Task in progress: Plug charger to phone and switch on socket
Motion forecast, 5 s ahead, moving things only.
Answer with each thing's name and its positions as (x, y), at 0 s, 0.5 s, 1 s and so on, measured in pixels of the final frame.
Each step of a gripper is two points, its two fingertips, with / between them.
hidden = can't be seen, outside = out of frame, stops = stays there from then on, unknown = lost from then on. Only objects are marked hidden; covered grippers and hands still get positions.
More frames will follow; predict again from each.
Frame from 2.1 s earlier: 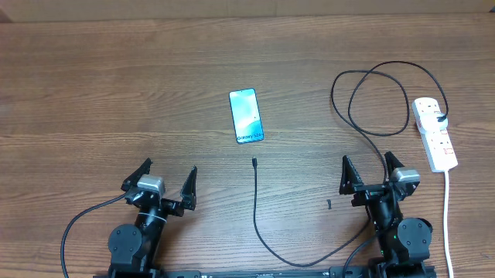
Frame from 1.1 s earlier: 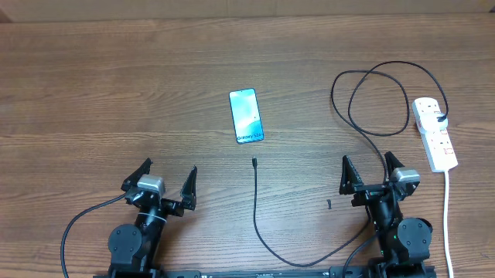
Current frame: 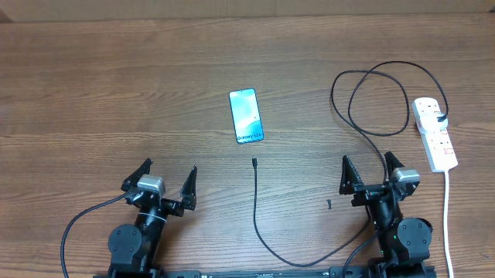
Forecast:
robot's left gripper: (152, 161)/(192, 168) (152, 161)/(192, 168) (152, 161)/(192, 168) (152, 161)/(192, 168) (152, 161)/(192, 168) (152, 161)/(192, 168) (152, 161)/(192, 168) (148, 157)/(189, 165) (141, 153)/(189, 171) (146, 118)/(192, 127) (199, 103)/(200, 103)
robot's right gripper: (346, 158)/(384, 154) (346, 158)/(384, 154) (346, 158)/(384, 154) (346, 158)/(384, 154) (346, 158)/(384, 154) (346, 158)/(384, 154) (346, 158)/(384, 154) (345, 157)/(384, 151) (349, 161)/(391, 150) (352, 133)/(397, 126) (334, 124)/(373, 124)

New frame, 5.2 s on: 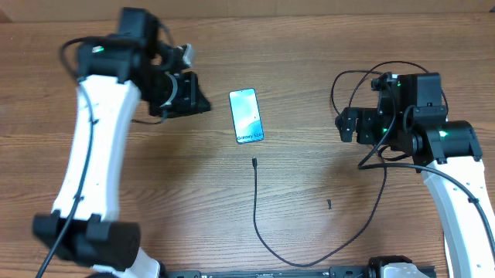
blue-screen smartphone: (246, 116) (246, 116) (246, 116) (246, 116) (245, 118) (242, 125) (238, 133) (237, 134) (239, 135) stops
robot's left gripper: (203, 109)/(209, 108) (229, 121)/(265, 119) (230, 115)/(264, 110) (229, 119)/(260, 114) (231, 116)/(256, 113) (226, 129)/(250, 127) (222, 131)/(255, 129) (222, 133)/(256, 131) (226, 136)/(255, 134) stops

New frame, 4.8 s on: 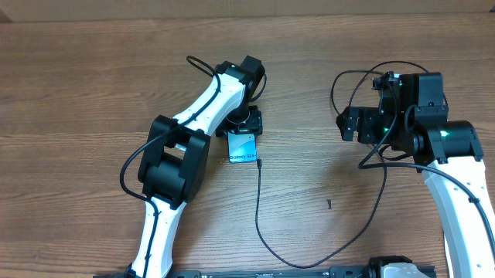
blue-screen smartphone: (241, 136) (241, 137) (244, 138) (255, 138) (261, 138) (262, 138) (261, 138) (262, 127) (265, 104) (265, 98) (266, 97)
robot's left gripper: (229, 139)/(253, 137) (229, 140)/(253, 139) (231, 140)/(254, 138) (245, 141)/(267, 137) (252, 142)/(273, 137) (253, 141)/(274, 137) (249, 139)/(276, 133) (253, 133)/(277, 124) (274, 101)/(277, 96) (278, 92)/(278, 90) (279, 93)/(280, 93)
robot's right gripper: (339, 121)/(378, 123) (339, 121)/(378, 123) (324, 121)/(357, 125) (301, 130)/(326, 138) (276, 143)/(293, 146) (256, 148)/(267, 150) (263, 147)/(263, 147) (265, 137)/(265, 137) (267, 116)/(267, 116) (266, 112)/(266, 112) (260, 111)/(265, 119)

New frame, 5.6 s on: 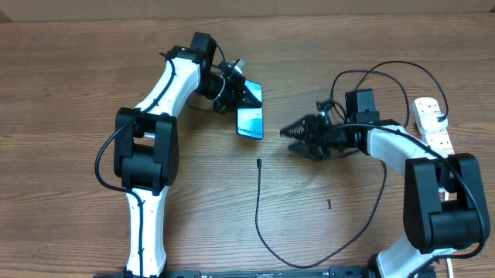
blue-screen smartphone: (249, 110) (246, 105) (246, 99) stops
robot's left gripper: (258, 106)/(258, 106) (253, 98)/(253, 98) (254, 93)/(254, 93) stops
robot's right gripper: (283, 137)/(290, 150) (296, 169)/(305, 172) (280, 172)/(283, 172) (274, 172)/(275, 172) (269, 171)/(269, 171) (261, 175)/(262, 175) (255, 168)/(255, 168) (252, 158)/(252, 158) (254, 162)/(258, 163) (260, 147)/(279, 151) (258, 154)/(269, 156)

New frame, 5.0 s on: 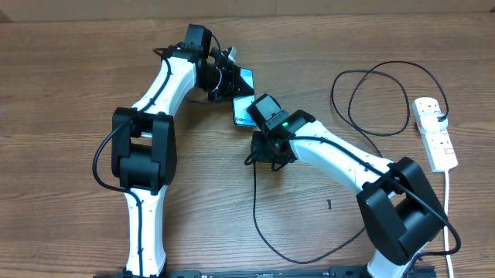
black charger cable plug: (254, 159) (254, 159) (254, 159) (254, 160) (254, 161) (254, 162) (264, 160) (284, 153) (292, 152) stops
robot's right gripper: (258, 154)/(269, 156) (254, 154)/(265, 155) (254, 160)/(261, 160) (249, 161)/(249, 161) (250, 163)/(257, 163) (252, 167)/(256, 166) (267, 164)/(267, 164) (289, 154)/(289, 154) (290, 157)/(296, 156) stops

